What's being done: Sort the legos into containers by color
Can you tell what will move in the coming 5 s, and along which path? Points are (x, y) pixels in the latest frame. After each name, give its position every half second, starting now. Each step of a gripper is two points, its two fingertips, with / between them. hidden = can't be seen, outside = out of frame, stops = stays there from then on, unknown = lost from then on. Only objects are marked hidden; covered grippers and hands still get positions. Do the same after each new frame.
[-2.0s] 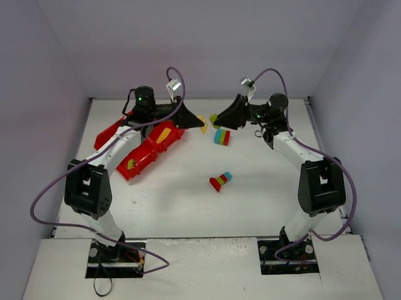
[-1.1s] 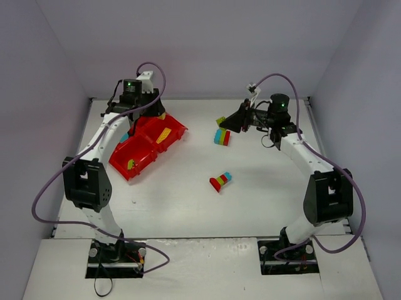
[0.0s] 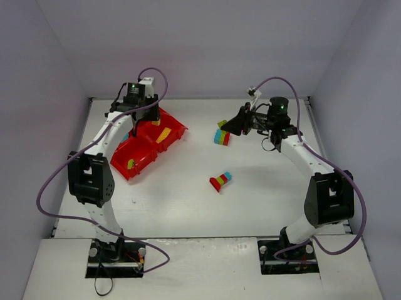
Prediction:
yellow lego brick: (156, 121) (156, 123) (158, 126) (163, 133) stops
rounded green lego brick: (223, 126) (224, 127) (224, 128) (224, 128) (215, 124) (203, 124) (197, 131) (197, 132) (194, 134) (170, 140) (125, 147)
robot's left gripper: (151, 116)/(158, 116) (152, 118)/(158, 118) (154, 122)/(161, 122) (152, 124)/(164, 125) (169, 113)/(183, 113) (183, 116)/(195, 112) (187, 125)/(200, 122) (188, 130)/(198, 127) (194, 129)/(197, 128) (156, 134)/(160, 133) (119, 142)/(124, 141)
robot's right gripper: (222, 127)/(225, 125) (222, 128)/(225, 125) (223, 128)/(226, 126) (223, 129)/(226, 126) (212, 127)/(214, 124) (201, 127)/(204, 123) (196, 133)/(199, 129) (194, 135)/(196, 130) (192, 137)/(196, 130) (195, 141)/(207, 128) (212, 141)/(230, 136)

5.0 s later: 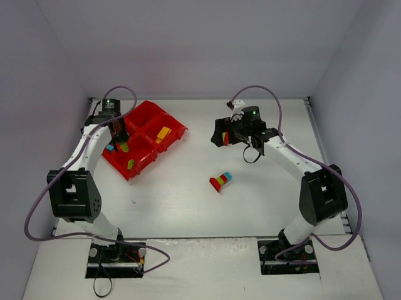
rounded green lego brick: (124, 147) (136, 154) (140, 153) (142, 153) (142, 153) (142, 153) hidden hidden (142, 153) stops
blue lego brick: (227, 176) (227, 176) (227, 176) (227, 176) (227, 176) (218, 175) (210, 161) (209, 157) hidden hidden hidden
small red lego brick: (224, 179) (224, 179) (224, 179) (224, 179) (224, 179) (217, 179) (210, 165) (208, 162) hidden hidden hidden
square green lego brick: (220, 181) (220, 181) (220, 181) (220, 181) (220, 181) (216, 184) (209, 169) (207, 166) (207, 166) (208, 166) hidden
wide curved red lego brick: (215, 184) (215, 184) (215, 184) (215, 184) (215, 184) (214, 189) (208, 175) (207, 171) (207, 172) (210, 167) (212, 151)
robot's left gripper: (119, 141)/(124, 140) (118, 145)/(131, 142) (148, 136)/(162, 138) (156, 137)/(170, 140) (159, 142)/(173, 144) (159, 144)/(172, 146) (155, 142)/(169, 144) (155, 142)/(169, 144) (156, 143)/(169, 145) (164, 138)/(177, 139) (186, 122)/(199, 122)
robot's right gripper: (211, 140)/(229, 135) (219, 149)/(237, 148) (226, 157)/(245, 161) (219, 165)/(238, 168) (215, 173)/(232, 176) (213, 174)/(221, 175) (200, 156)/(211, 154) (202, 157)/(217, 157) (201, 167)/(210, 167) (204, 160)/(210, 158) (205, 131)/(210, 126)

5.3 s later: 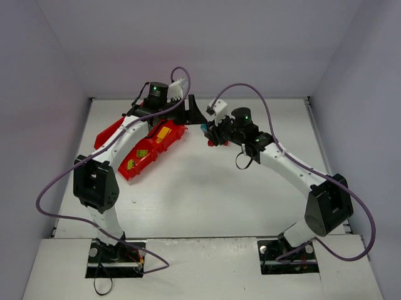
blue lego brick: (204, 129) (204, 130) (204, 132) (204, 134) (192, 131) (151, 122) (122, 127) (114, 140) hidden hidden (112, 144)
wide curved red lego brick: (212, 142) (213, 144) (213, 145) (213, 147) (213, 148) (214, 148) (215, 149) (216, 147) (220, 133) (224, 121) (223, 120)
robot's left gripper: (196, 122)/(207, 121) (202, 125)/(210, 123) (204, 128)/(211, 128) (206, 130)/(208, 130) (200, 131)/(204, 131) (146, 116)/(151, 115) (112, 125)/(118, 124) (110, 131)/(123, 127) (144, 117)/(157, 114) (192, 115)/(202, 112) (208, 118)/(218, 116)
robot's right gripper: (206, 134)/(211, 129) (205, 135)/(210, 130) (206, 138)/(210, 133) (205, 140)/(210, 134) (203, 141)/(207, 136) (207, 142)/(211, 136) (207, 142)/(212, 137) (209, 142)/(214, 137) (216, 122)/(222, 120) (222, 112)/(228, 114) (223, 109)/(229, 113)

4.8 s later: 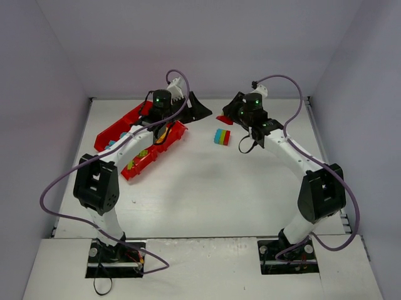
square green lego brick: (225, 114) (222, 116) (220, 114) hidden hidden (218, 117) (220, 118) (228, 115) (233, 119) (234, 126) hidden
wide curved red lego brick: (224, 119) (221, 121) (220, 119) (218, 120) (217, 122) (217, 124) (213, 129) (197, 130) (155, 113) (143, 115) hidden
robot's left gripper: (202, 115)/(211, 112) (211, 119)/(222, 118) (209, 121)/(220, 120) (210, 116)/(221, 116) (213, 118)/(219, 118) (213, 121)/(218, 121) (210, 127)/(215, 128) (195, 127)/(200, 128) (147, 102)/(153, 101) (139, 110)/(145, 108) (138, 111)/(151, 108)
robot's right gripper: (225, 109)/(230, 112) (220, 111)/(225, 115) (219, 109)/(224, 113) (217, 109)/(221, 113) (216, 110)/(220, 114) (217, 112)/(221, 117) (220, 112)/(224, 116) (228, 109)/(233, 112) (231, 116)/(237, 117) (232, 121)/(238, 120) (226, 125)/(232, 123)

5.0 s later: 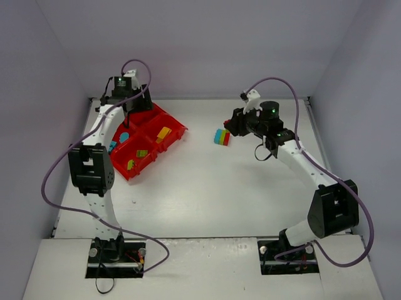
small red lego brick: (227, 123) (210, 126) (205, 128) (204, 130) (203, 131) (201, 131) (199, 129) (200, 129) (200, 129) (200, 129) (191, 125)
robot's left gripper: (140, 109)/(153, 106) (181, 109)/(191, 105) (198, 124)/(208, 121) (202, 130)/(210, 128) (205, 131)/(209, 131) (202, 130)/(206, 129) (199, 128)/(204, 127) (200, 126)/(204, 126) (200, 129)/(204, 128) (201, 127)/(205, 126) (194, 127)/(198, 125)
robot's right gripper: (225, 125)/(230, 123) (208, 131)/(212, 125) (203, 132)/(207, 126) (203, 133)/(207, 127) (203, 134)/(207, 128) (201, 137)/(209, 123) (202, 136)/(210, 124) (202, 137)/(209, 126) (201, 137)/(209, 125) (202, 135)/(206, 129) (207, 140)/(210, 134)

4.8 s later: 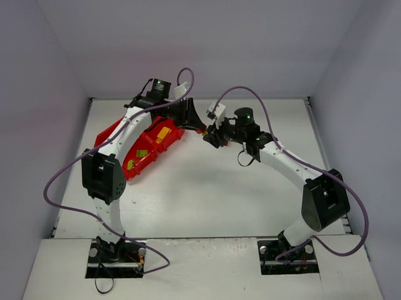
small red lego brick: (200, 130) (176, 116) (143, 110) hidden hidden hidden hidden hidden hidden hidden hidden
square green lego brick: (206, 134) (210, 138) (211, 139) (211, 139) (210, 135) (209, 134) (209, 135) (209, 136) (173, 133) (141, 146) (134, 157)
robot's left gripper: (199, 129)/(203, 128) (173, 115)/(177, 114) (141, 108)/(147, 108) (134, 111)/(147, 110) (172, 110)/(184, 108) (202, 125)/(210, 124) (208, 135)/(217, 134) (212, 135)/(216, 135) (181, 134)/(186, 134) (133, 141)/(140, 140) (129, 140)/(143, 139)
robot's right gripper: (204, 137)/(208, 132) (209, 143)/(213, 137) (210, 143)/(214, 137) (210, 144)/(214, 138) (208, 137)/(212, 131) (208, 138)/(212, 132) (208, 140)/(212, 134) (209, 140)/(213, 134) (208, 141)/(220, 128) (218, 134)/(234, 126) (221, 137)/(235, 129)

